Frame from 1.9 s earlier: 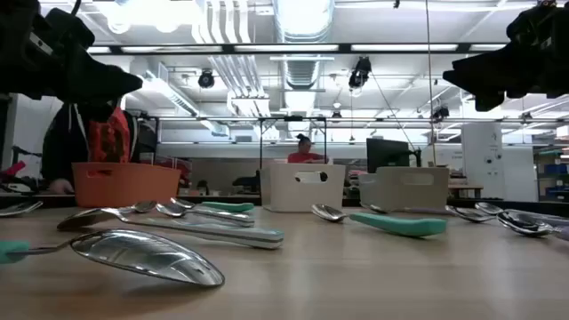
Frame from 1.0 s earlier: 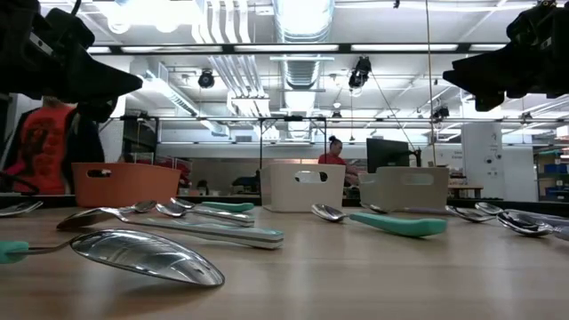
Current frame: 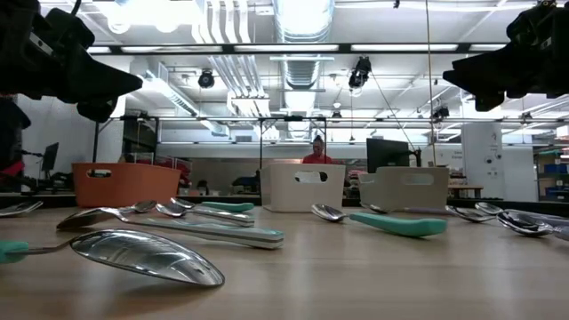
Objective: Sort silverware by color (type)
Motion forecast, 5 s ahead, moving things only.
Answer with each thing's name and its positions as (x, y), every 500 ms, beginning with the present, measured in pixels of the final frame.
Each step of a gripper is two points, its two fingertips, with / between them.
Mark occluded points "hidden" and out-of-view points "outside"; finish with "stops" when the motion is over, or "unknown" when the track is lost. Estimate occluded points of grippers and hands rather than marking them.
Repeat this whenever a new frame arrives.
robot's left gripper: (140, 86)/(140, 86) (140, 86)/(140, 86) (140, 86)/(140, 86) (140, 86)/(140, 86) (143, 60)/(143, 60) (147, 43)/(147, 43) (157, 58)/(157, 58) (167, 24)/(167, 24) (197, 12)/(197, 12) (215, 43)/(215, 43) (216, 48)/(216, 48)
robot's right gripper: (446, 87)/(440, 93) (446, 87)/(440, 93) (446, 87)/(440, 93) (446, 87)/(440, 93) (443, 86)/(440, 100) (432, 73)/(430, 88) (420, 60)/(420, 73) (414, 37)/(417, 50) (418, 74)/(426, 84) (481, 127)/(489, 132) (493, 157)/(500, 158)

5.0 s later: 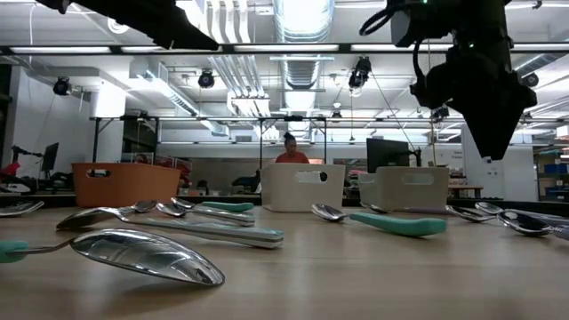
purple-handled spoon: (507, 217) (507, 217) (507, 217) (500, 211) (465, 181) (431, 151) (383, 143) (331, 140) (297, 147) (295, 159) hidden
robot's left gripper: (216, 48)/(216, 48) (215, 50)/(215, 50) (215, 50)/(215, 50) (215, 50)/(215, 50) (215, 50)/(215, 50) (215, 50)/(215, 50) (215, 50)/(215, 50) (207, 54)/(207, 54) (206, 56)/(206, 56) stops
robot's right gripper: (493, 157)/(500, 158) (505, 169)/(512, 170) (524, 195)/(530, 193) (516, 233)/(519, 226) (501, 227)/(501, 226) (426, 158)/(427, 158) (322, 111)/(324, 112) (305, 123)/(306, 123) (289, 148)/(290, 149) (292, 163)/(293, 164) (288, 167)/(290, 168)

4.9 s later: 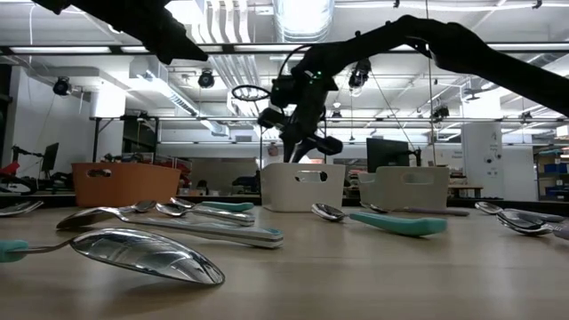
robot's left gripper: (206, 58)/(206, 58) (206, 58)/(206, 58) (206, 58)/(206, 58) (206, 58)/(206, 58) (206, 58)/(206, 58) (206, 58)/(206, 58) (206, 58)/(206, 58) (206, 58)/(206, 58) (200, 82)/(200, 82) (203, 79)/(203, 79) (208, 88)/(208, 88)
robot's right gripper: (289, 167)/(290, 168) (288, 169)/(290, 170) (290, 181)/(292, 182) (290, 194)/(292, 195) (290, 200)/(292, 201) (288, 200)/(293, 201) (276, 180)/(288, 185) (279, 120)/(288, 125) (273, 54)/(277, 61) (299, 55)/(299, 61) (330, 22)/(329, 27)

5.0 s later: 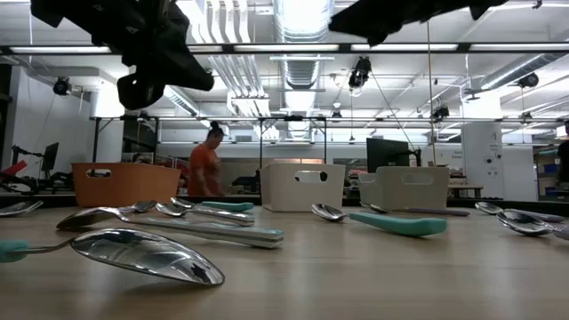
robot's left gripper: (208, 88)/(208, 88) (193, 128)/(193, 128) (135, 168)/(135, 168) (120, 180)/(120, 180) (123, 186)/(123, 186) (130, 185)/(130, 185) (134, 183)/(134, 183) (128, 184)/(128, 184) (118, 204)/(129, 204) (119, 211)/(130, 212) (123, 211)/(124, 211)
robot's right gripper: (330, 22)/(329, 27) (342, 5)/(340, 9) (341, 16)/(339, 18) stops

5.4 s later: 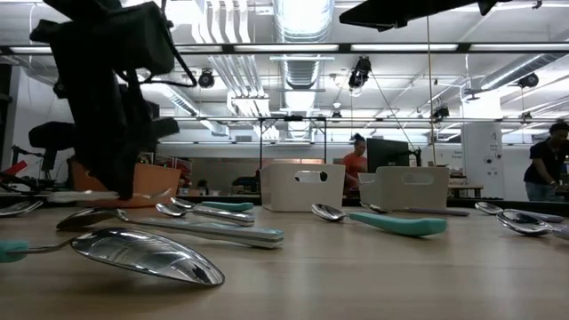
white-handled spoon: (108, 196) (130, 152) (140, 130) (129, 140) (119, 151) (124, 158) hidden hidden hidden hidden hidden
robot's left gripper: (125, 193)/(125, 193) (149, 136)/(150, 136) (150, 135)/(150, 135) (140, 134)/(140, 133) (128, 154)/(128, 154) (131, 167)/(131, 167) (131, 175)/(131, 175) (132, 176)/(132, 176) (134, 183)/(134, 183) (132, 188)/(133, 188) (133, 188)/(134, 188)

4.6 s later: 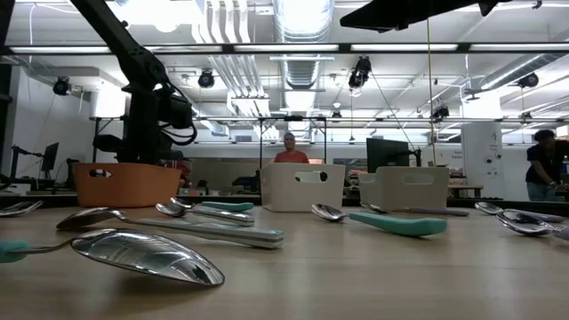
robot's left gripper: (132, 188)/(133, 188) (132, 188)/(134, 188) (132, 183)/(139, 184) (176, 138)/(182, 136) (211, 84)/(215, 82) (205, 90)/(207, 88) (199, 119)/(201, 115) (237, 67)/(240, 58) (249, 23)/(249, 14) outside outside
robot's right gripper: (341, 24)/(340, 24) (341, 24)/(340, 24) (341, 23)/(340, 24) (343, 29)/(342, 32) (353, 35)/(354, 42) (358, 52)/(360, 59) (457, 139)/(462, 142) (452, 186)/(455, 187) (492, 155)/(505, 163) (481, 157)/(494, 164) (422, 136)/(433, 152)

